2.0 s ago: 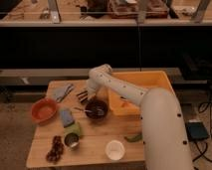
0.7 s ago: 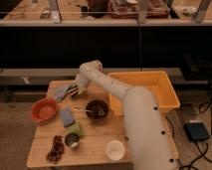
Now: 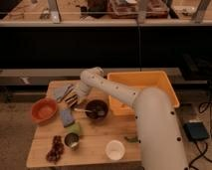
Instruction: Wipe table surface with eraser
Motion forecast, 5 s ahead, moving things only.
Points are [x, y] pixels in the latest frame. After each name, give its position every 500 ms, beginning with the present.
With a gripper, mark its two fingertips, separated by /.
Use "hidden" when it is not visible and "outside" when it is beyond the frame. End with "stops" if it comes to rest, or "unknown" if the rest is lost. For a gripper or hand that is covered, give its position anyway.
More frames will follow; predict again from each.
black and white striped eraser: [71, 100] [82, 102] [87, 97] [83, 92] [74, 92] [76, 96] [81, 102] [85, 98] [87, 93] [80, 92] [78, 97]
robot's right gripper: [75, 99]/[73, 96] [86, 100]/[84, 97] [90, 95]/[89, 92] [85, 88]/[84, 85] [76, 89]/[74, 87] [77, 97]/[75, 95] [84, 99]/[82, 97] [94, 97]/[92, 94] [92, 91]/[90, 89] [82, 89]/[80, 87] [81, 95]/[79, 93]

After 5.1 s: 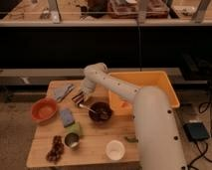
black and white striped eraser: [79, 99] [88, 100] [92, 94] [84, 94] [77, 95] [82, 101] [89, 99] [88, 93] [82, 92] [78, 96] [79, 98]
robot's right gripper: [81, 97]/[79, 94] [91, 99]/[89, 96] [95, 93]/[93, 91] [89, 88]/[87, 86] [79, 93]/[77, 91] [83, 99]/[81, 97] [93, 97]/[91, 94] [93, 90]/[91, 88] [84, 89]/[82, 86] [79, 95]/[77, 92] [83, 99]/[81, 96]

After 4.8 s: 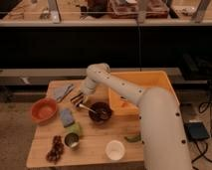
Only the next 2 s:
black and white striped eraser: [78, 100] [80, 96] [83, 92] [84, 90] [76, 95]
robot's right gripper: [80, 98]/[78, 96] [89, 98]/[86, 96] [93, 92]/[91, 90] [86, 88]/[84, 85] [76, 91]/[74, 89]

